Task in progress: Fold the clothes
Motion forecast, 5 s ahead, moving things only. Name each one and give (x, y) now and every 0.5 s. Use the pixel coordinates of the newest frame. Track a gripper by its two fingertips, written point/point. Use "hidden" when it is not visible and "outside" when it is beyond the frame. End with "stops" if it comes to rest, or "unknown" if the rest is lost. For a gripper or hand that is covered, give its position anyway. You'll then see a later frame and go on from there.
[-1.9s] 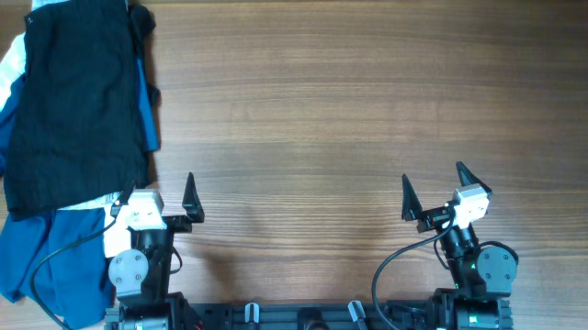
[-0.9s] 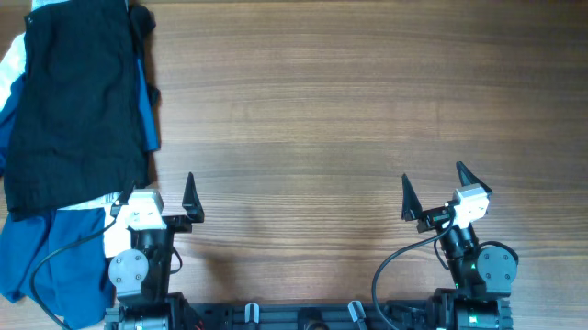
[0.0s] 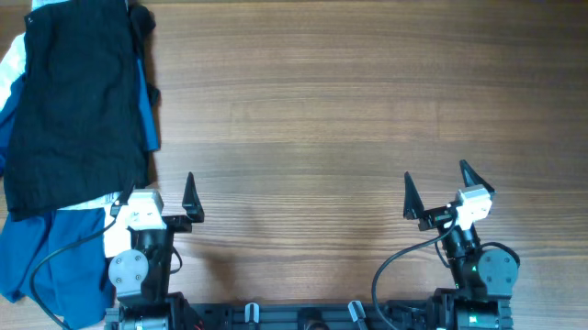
black shorts: (79, 108) (79, 108) (79, 108) (79, 108) (79, 108) (79, 108) (80, 106) (169, 103) (355, 114) (349, 112) (349, 112)
robot's left gripper: (138, 175)/(188, 173) (140, 163)/(192, 165) (134, 98)/(183, 91) (89, 90)/(131, 74) (27, 125)/(62, 100) (111, 98)/(142, 88) (122, 106)/(137, 101) (205, 51)/(205, 51) (355, 74)/(367, 76) (199, 46)/(239, 30) (161, 65)/(200, 43)
robot's right gripper: (409, 170)/(460, 159) (417, 147)/(472, 134) (387, 51)/(426, 37) (381, 50)/(417, 44) (341, 60)/(378, 48) (331, 76)/(364, 68) (332, 76)/(364, 68) (389, 47)/(419, 47) (459, 40)/(493, 50) (405, 80)/(438, 81) (338, 72)/(358, 64)

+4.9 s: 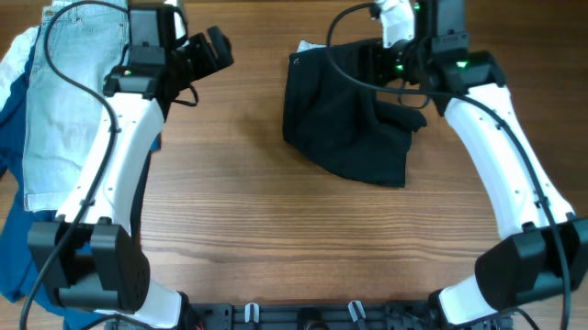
black shorts: (349, 112) (349, 111) (348, 111) (349, 109) (363, 99) (377, 95) (352, 106) (343, 104) stops
robot's left gripper: (187, 60)/(227, 43) (148, 77)/(186, 54) (153, 88)/(190, 66) (153, 89)/(190, 67) (154, 86)/(190, 64) (128, 63)/(167, 41) (71, 63)/(115, 37) (173, 79)/(210, 65) (247, 110)/(277, 96) (273, 91)/(273, 91) (247, 91)/(247, 91)
robot's right gripper: (347, 64)/(382, 49) (387, 88)/(404, 90) (376, 37)/(395, 38) (367, 45)/(367, 45) outside outside (205, 103)/(230, 84) (359, 28)/(398, 24) (360, 31)/(393, 27) (357, 34)/(387, 30) (364, 42)/(377, 40)

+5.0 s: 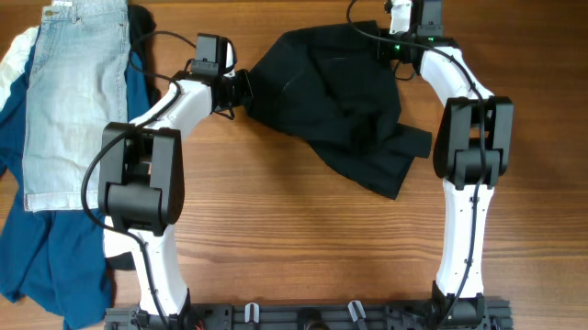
black shorts: (341, 105) (337, 69) (321, 52) (285, 63) (250, 73) (250, 73) (259, 74) (301, 79) (330, 91) (358, 103) (357, 101)
robot's left gripper: (247, 91)/(247, 91) (218, 40)/(218, 40) outside outside outside outside outside outside outside (222, 14)/(223, 14) (236, 4)/(236, 4)
robot's right gripper: (364, 42)/(377, 40) outside outside outside (386, 31)/(411, 27) (326, 78)/(350, 82) (318, 111)/(326, 112) (411, 50)/(411, 50) (540, 7)/(541, 7) (539, 53)/(539, 54) (438, 9)/(439, 9)

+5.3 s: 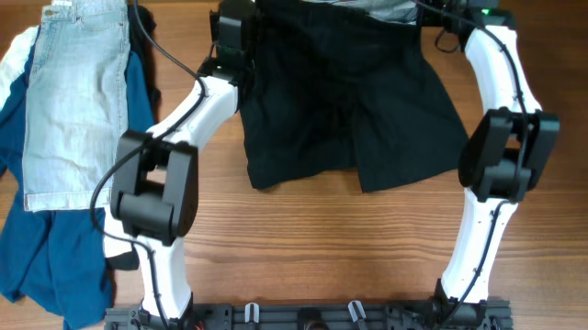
black shorts: (345, 94) (344, 96) (342, 100) (338, 106) (332, 116) (331, 116) (331, 116) (334, 116) (340, 115) (340, 115) (334, 119)
robot's left gripper: outside (218, 8)/(266, 13) (230, 135)/(273, 131) (260, 178)/(264, 177) (230, 225)/(245, 219) (222, 166)/(264, 152) (180, 132)/(220, 113) (197, 92)/(238, 82) (219, 64)/(258, 60) (209, 69)/(241, 67) (233, 84)/(233, 84)
robot's right gripper: (413, 2)/(419, 1) outside (399, 36)/(442, 39) (399, 39)/(442, 42) (398, 47)/(442, 50) (362, 45)/(401, 43) (321, 104)/(356, 99) (368, 96)/(407, 98) (417, 83)/(453, 91) (383, 69)/(422, 71) (380, 76)/(418, 79)

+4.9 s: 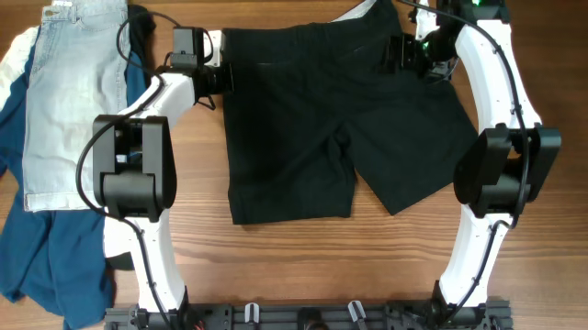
black shorts: (340, 115) (311, 133) (304, 135) (304, 135) (317, 128) (344, 115) (345, 115) (335, 124) (306, 149) (292, 161) (291, 161)
robot's left gripper: (232, 78)/(234, 78) (175, 127)/(175, 127) (152, 154)/(172, 141) (159, 113)/(196, 99) (165, 99)/(202, 87) (187, 60)/(224, 60) (200, 74)/(230, 74) (218, 80)/(226, 79) (176, 172)/(178, 171) (147, 198)/(190, 183) (142, 126)/(181, 102)
robot's right gripper: (380, 75)/(418, 78) (377, 76)/(417, 79) (384, 78)/(426, 73) (374, 85)/(404, 76) (408, 66)/(408, 66) (404, 63)/(438, 60) (380, 50)/(417, 50) (379, 50)/(417, 50) (378, 56)/(419, 59) (379, 79)/(421, 82) (354, 138)/(394, 135)

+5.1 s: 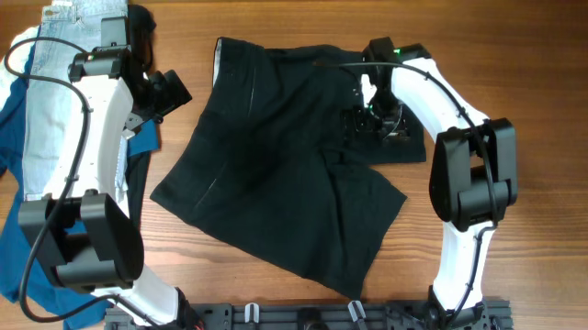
black shorts: (290, 161) (295, 159) (305, 154) (305, 154) (309, 153) (326, 148) (337, 145) (338, 144) (333, 142) (319, 137) (304, 132)
robot's left gripper: (142, 125)/(182, 101) (142, 120)/(181, 96) (140, 106)/(181, 84) (140, 107)/(182, 88) (140, 107)/(182, 88) (141, 111)/(182, 92) (188, 199)/(216, 172) (219, 222)/(222, 219) (229, 168)/(229, 168) (230, 161)/(230, 161) (198, 142)/(198, 142)
robot's right gripper: (351, 147)/(390, 142) (353, 107)/(392, 105) (380, 95)/(423, 97) (398, 180)/(437, 191) (414, 196)/(414, 197) (428, 139)/(468, 156) (437, 171)/(478, 205) (419, 210)/(457, 242) (403, 250)/(433, 280) (395, 255)/(396, 255) (453, 173)/(453, 173)

